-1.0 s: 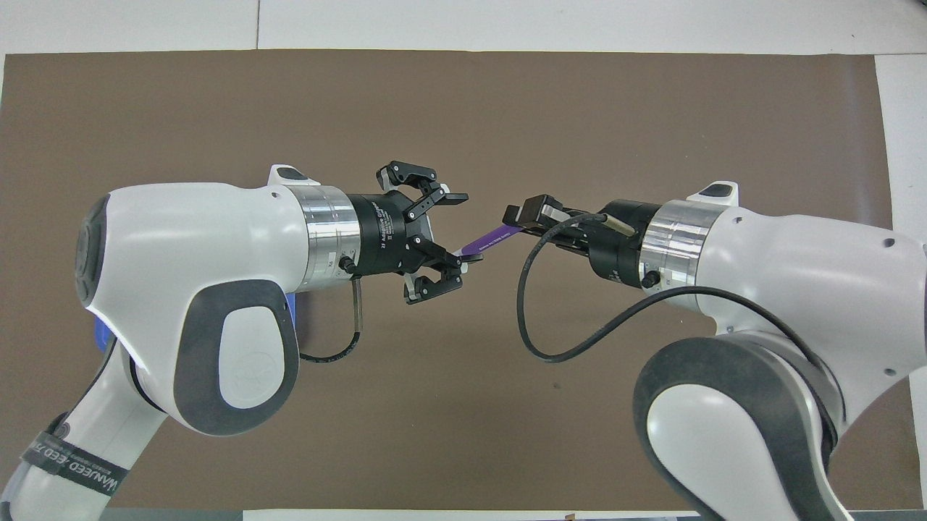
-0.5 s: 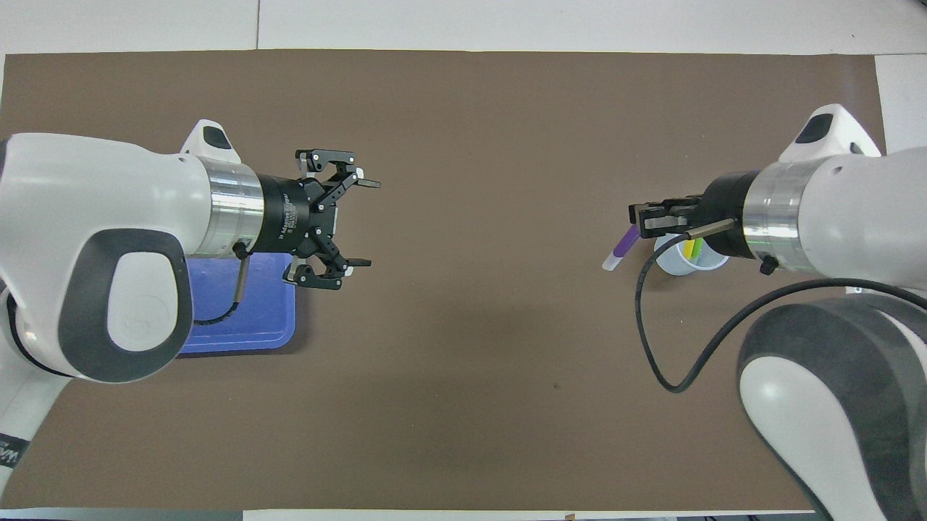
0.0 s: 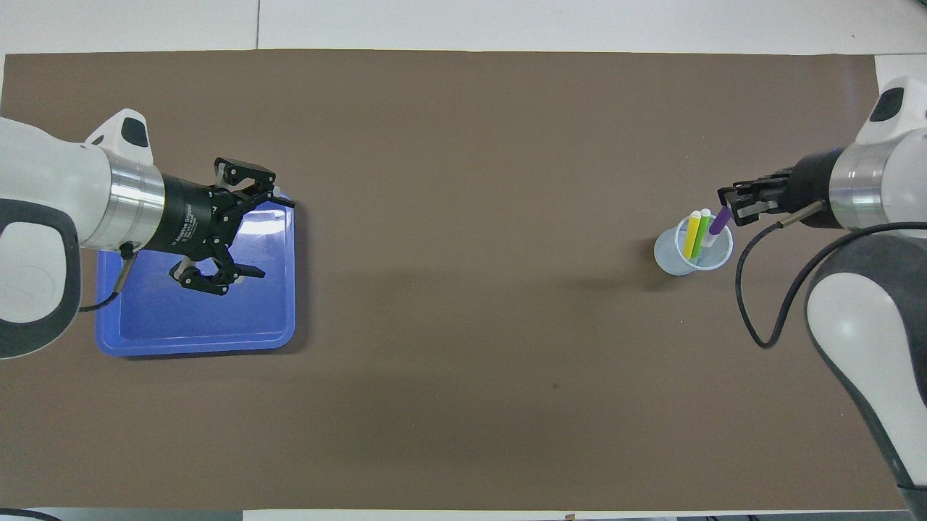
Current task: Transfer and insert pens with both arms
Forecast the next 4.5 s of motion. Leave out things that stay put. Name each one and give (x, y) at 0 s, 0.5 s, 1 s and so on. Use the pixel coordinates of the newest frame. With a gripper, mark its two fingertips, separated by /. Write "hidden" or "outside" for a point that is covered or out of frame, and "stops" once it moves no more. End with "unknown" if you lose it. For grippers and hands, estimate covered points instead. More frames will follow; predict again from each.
purple pen: (717, 226) (702, 232) stops
robot's left gripper: (283, 204)/(256, 267) (181, 238)/(119, 273) (95, 266)/(14, 266) (103, 248)/(20, 245) (110, 245)/(28, 242) stops
robot's right gripper: (733, 190)/(722, 195) (709, 193)/(699, 198) (704, 200)/(692, 207) (762, 190)/(708, 221) (875, 217)/(804, 250) (904, 241)/(829, 264) (904, 237)/(828, 258) (908, 236)/(830, 253) (919, 237)/(840, 251) outside/(848, 244)

